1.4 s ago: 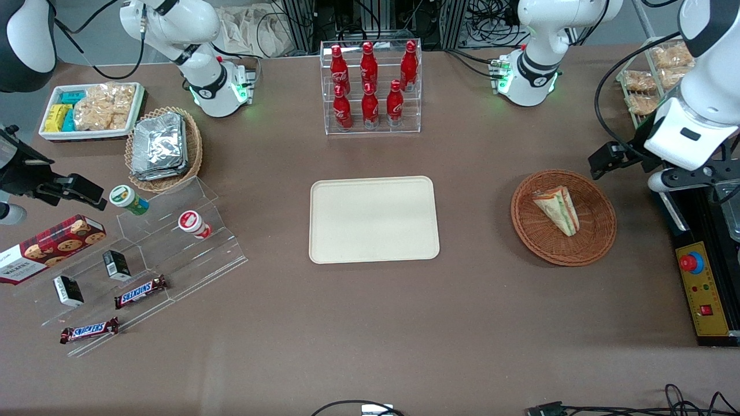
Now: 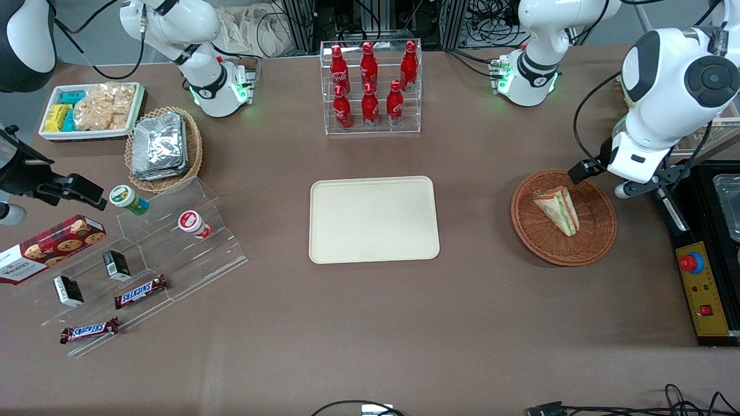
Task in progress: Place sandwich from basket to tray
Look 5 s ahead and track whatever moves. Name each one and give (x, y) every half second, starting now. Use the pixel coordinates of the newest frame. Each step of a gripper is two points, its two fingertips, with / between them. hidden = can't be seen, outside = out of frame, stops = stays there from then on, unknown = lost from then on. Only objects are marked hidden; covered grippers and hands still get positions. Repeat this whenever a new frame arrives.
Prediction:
wrapped triangular sandwich: (558, 209) (558, 209) (558, 209) (558, 209) (563, 207) (583, 191) (600, 173) (525, 177) (443, 191) (422, 215) (420, 217)
gripper: (575, 181)/(610, 169) (560, 196)/(590, 183) (545, 204)/(571, 193) (542, 208)/(565, 197) (550, 205)/(558, 201) (569, 186)/(575, 184) (604, 158)/(611, 156) (508, 155)/(517, 154) (426, 170)/(434, 170) (412, 199)/(418, 200) (415, 208)/(422, 209)

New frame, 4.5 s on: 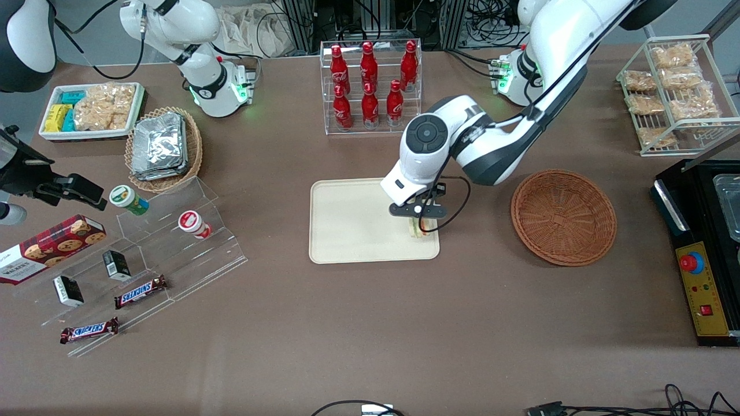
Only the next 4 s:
gripper: (412, 198)/(418, 199) (415, 208)/(422, 209) (411, 207)/(428, 208) (405, 206)/(434, 208) (405, 210)/(435, 212) (422, 198)/(460, 196) (504, 181)/(548, 174) (577, 156)/(622, 148) (605, 151)/(648, 146)

